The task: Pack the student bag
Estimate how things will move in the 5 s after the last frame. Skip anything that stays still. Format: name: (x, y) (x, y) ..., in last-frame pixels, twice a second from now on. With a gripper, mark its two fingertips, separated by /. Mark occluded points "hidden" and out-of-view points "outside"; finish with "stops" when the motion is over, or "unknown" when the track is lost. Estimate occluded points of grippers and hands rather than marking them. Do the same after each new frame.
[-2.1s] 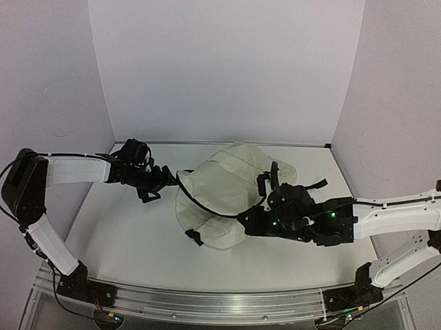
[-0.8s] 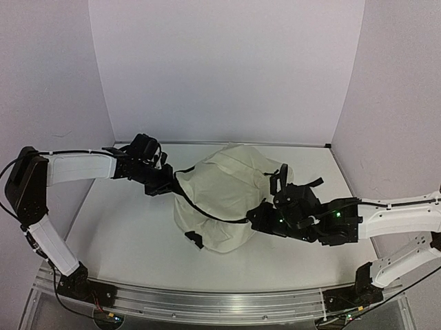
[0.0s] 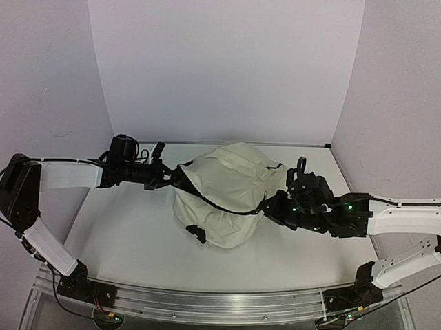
cream backpack with black zipper: (225, 193) (217, 191) (214, 192) (213, 192) (213, 192) (213, 192) (213, 192) (213, 192) (213, 192) (213, 192) (216, 190)
robot's left gripper: (179, 177)/(179, 177) (166, 176)/(167, 174) (150, 164)/(163, 160) (173, 169)/(188, 172) (213, 199)/(223, 207) (214, 216)/(221, 222) (220, 221)/(222, 223) (221, 222)/(222, 222) (221, 222)/(222, 222) (215, 220)/(215, 220) (209, 211)/(210, 211)
robot's right gripper: (262, 205)/(262, 205) (251, 208)/(251, 208) (228, 214)/(228, 214) (213, 202)/(233, 204) (248, 182)/(267, 191) (252, 186)/(271, 196) (252, 189)/(272, 199) (240, 201)/(251, 209) (234, 209)/(240, 213) (236, 206)/(236, 206) (246, 198)/(246, 198)

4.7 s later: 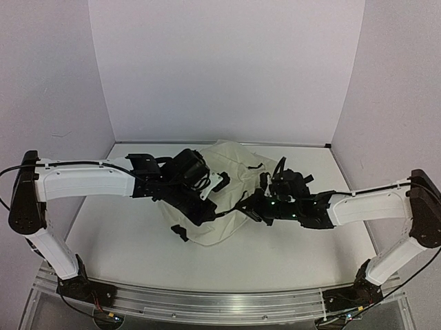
cream backpack with black zipper: (214, 191) (218, 189) (220, 189) (220, 190) (220, 190) (223, 189) (228, 187) (234, 186) (238, 183) stops
robot's left gripper: (213, 219)/(214, 219) (209, 209)/(209, 210) (217, 205)/(218, 205) (222, 206)/(223, 206) (221, 207)/(221, 208) (216, 209)/(216, 209) (209, 205)/(209, 205) (196, 198)/(196, 198) (196, 196)/(196, 197) (196, 193)/(197, 193) (199, 196)/(200, 196)
robot's right gripper: (238, 205)/(238, 205) (246, 197)/(246, 198) (248, 184)/(253, 188) (243, 198)/(254, 208) (233, 211)/(242, 221) (237, 213)/(237, 214) (252, 206)/(252, 206) (269, 200)/(269, 200) (280, 192)/(280, 192) (285, 184)/(290, 187) (234, 180)/(249, 174)

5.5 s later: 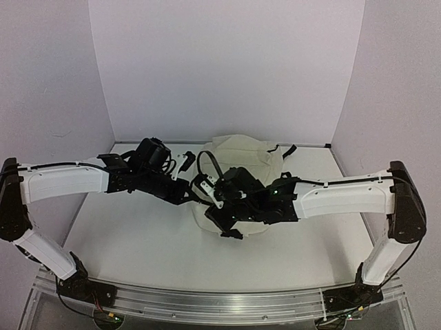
robot's left gripper: (194, 197)/(194, 197) (191, 198)/(192, 198) (188, 195)/(188, 195) (190, 191)/(190, 191) (186, 179)/(186, 179) (190, 169)/(191, 169) (195, 166)/(196, 166) (185, 155)/(187, 154) (170, 156)/(184, 152) (121, 163)/(138, 153) (73, 169)/(93, 154)
robot's right gripper: (208, 214)/(218, 203) (213, 208)/(213, 208) (218, 206)/(218, 206) (221, 209)/(222, 209) (227, 207)/(227, 206) (238, 211)/(238, 211) (244, 215)/(244, 215) (245, 217)/(247, 216) (241, 195)/(272, 187) (284, 160)/(307, 169) (339, 137)/(360, 151)

